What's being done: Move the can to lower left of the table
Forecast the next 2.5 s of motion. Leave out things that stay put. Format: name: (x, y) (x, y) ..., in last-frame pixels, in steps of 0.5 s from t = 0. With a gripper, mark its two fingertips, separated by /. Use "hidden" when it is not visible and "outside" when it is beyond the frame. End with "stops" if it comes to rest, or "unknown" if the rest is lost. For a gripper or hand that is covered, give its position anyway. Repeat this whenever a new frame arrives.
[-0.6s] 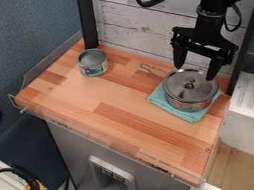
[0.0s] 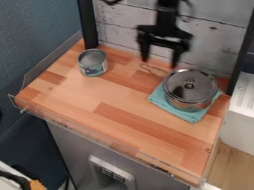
small tin can: (92, 63) (92, 63) (92, 63) (92, 64) (89, 68) (87, 73)
black robot gripper: (144, 61)/(173, 68) (106, 50)/(130, 57) (91, 45)/(112, 51) (92, 45)/(114, 51) (94, 52)/(116, 59) (97, 60)/(119, 66)

